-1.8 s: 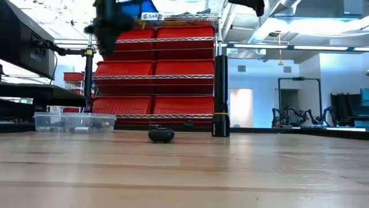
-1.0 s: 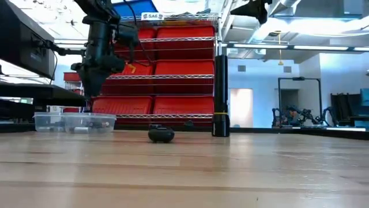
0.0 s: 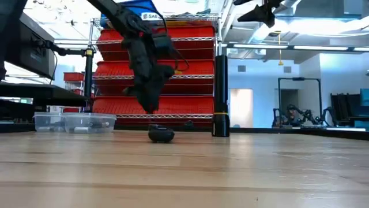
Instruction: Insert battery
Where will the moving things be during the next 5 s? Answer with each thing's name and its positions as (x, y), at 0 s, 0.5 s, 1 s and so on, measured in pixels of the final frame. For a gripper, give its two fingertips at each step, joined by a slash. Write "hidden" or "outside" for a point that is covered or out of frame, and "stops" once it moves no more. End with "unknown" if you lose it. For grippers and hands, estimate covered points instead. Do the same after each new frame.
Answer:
small black flashlight end cap: (155, 129) (155, 129) (155, 129) (155, 118) (170, 64) hidden hidden hidden hidden hidden hidden
left gripper: (150, 114)/(156, 112) (151, 124)/(157, 121) (153, 129)/(157, 127) (153, 118)/(157, 117) (170, 66)/(172, 63) outside outside outside outside outside outside
right gripper: (237, 20)/(233, 3) (238, 22)/(234, 5) (239, 23)/(235, 6) (240, 24)/(236, 8) (236, 18)/(236, 11) outside outside outside outside outside outside

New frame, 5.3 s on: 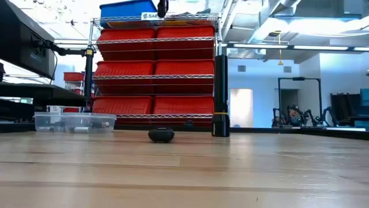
small black flashlight end cap: hidden hidden (144, 27) (139, 72) (136, 117) (136, 128) (133, 129) stops
left gripper: outside (137, 14)/(139, 7) outside outside outside outside outside outside (129, 13)/(127, 9) (127, 40)/(128, 36) (128, 81)/(131, 77)
right gripper: outside (184, 0)/(187, 2) (148, 21)/(154, 26) (133, 73)/(142, 77) (130, 120)/(140, 122) (131, 131)/(145, 131) (129, 129)/(149, 131) (131, 76)/(149, 84) outside outside outside

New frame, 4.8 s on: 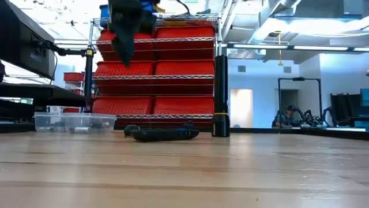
left gripper: (126, 66)/(129, 63) (131, 102)/(134, 99) (125, 123)/(135, 124) (130, 130)/(137, 127) (134, 128)/(138, 126) (141, 123)/(145, 121) (131, 129)/(135, 127) (135, 130)/(139, 128) (128, 133)/(134, 131) stops
right gripper: outside (252, 20)/(255, 29) (253, 32)/(257, 41) stops

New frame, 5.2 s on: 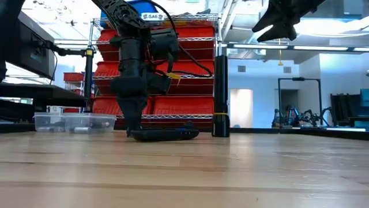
small black flashlight end cap: (134, 131) (135, 131) (137, 131) (137, 131) (137, 131) (134, 131) (131, 131) (131, 131) (131, 131) (132, 131) (139, 111)
left gripper: (131, 133)/(137, 131) (139, 124)/(143, 122) (144, 117)/(147, 115) (141, 120)/(144, 118) (137, 121)/(144, 120) (135, 126)/(145, 126) (130, 129)/(139, 131) (128, 129)/(137, 132) (128, 129)/(138, 132) (129, 129)/(137, 132) (136, 110)/(143, 113)
right gripper: (252, 31)/(257, 41) (252, 31)/(257, 41) (253, 31)/(257, 42) (255, 35)/(260, 44) (256, 36)/(261, 45) (256, 36)/(261, 45) (258, 37)/(262, 47) (259, 38)/(263, 48) stops

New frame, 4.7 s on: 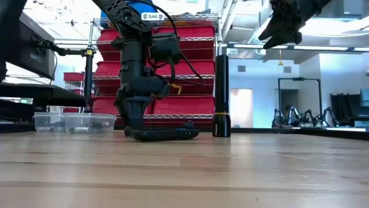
small black flashlight end cap: (132, 131) (143, 97) (150, 64) (143, 39) (142, 38) (141, 38) (148, 33) (168, 22) (187, 20) (197, 5) (202, 14)
black flashlight with yellow band: (222, 97) (222, 97) (222, 97) (222, 97) (221, 97) (221, 97) (227, 83) (243, 49) (255, 36) stops
left gripper: (129, 129)/(137, 132) (140, 97)/(147, 100) (147, 66)/(153, 67) (142, 42)/(148, 39) (140, 42)/(147, 39) (139, 41)/(145, 38) (146, 37)/(152, 32) (166, 26)/(171, 19) (186, 24)/(191, 15) (194, 10)/(199, 1) (199, 19)/(205, 7)
right gripper: (259, 39)/(264, 48) (260, 41)/(264, 50) (257, 52)/(260, 60) (245, 83)/(247, 89) (231, 93)/(232, 98) (217, 102)/(217, 106) (218, 90)/(216, 99) (240, 45)/(238, 68) (257, 28)/(252, 56) (257, 26)/(253, 55) (258, 28)/(254, 59)

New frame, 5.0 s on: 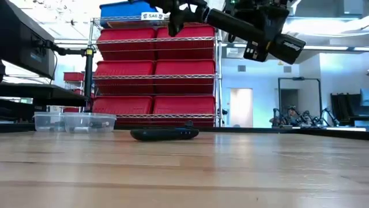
black flashlight with yellow band: (257, 35) (255, 35) (253, 35) (252, 35) (255, 27) (259, 14) (264, 1) (268, 0) (264, 0) (257, 1) (248, 3)
left gripper: (199, 19)/(205, 7) (200, 19)/(206, 6) (200, 20)/(207, 6) (199, 18)/(207, 4) outside outside outside outside outside (209, 8)/(208, 0) (183, 9)/(183, 3)
right gripper: (258, 28)/(254, 59) (256, 28)/(252, 59) (255, 29)/(250, 59) (254, 29)/(247, 59) (254, 23)/(245, 55) (254, 14)/(243, 49) (254, 5)/(240, 44) (254, 2)/(241, 41) (253, 3)/(240, 42) (249, 4)/(237, 45) (245, 6)/(237, 46)

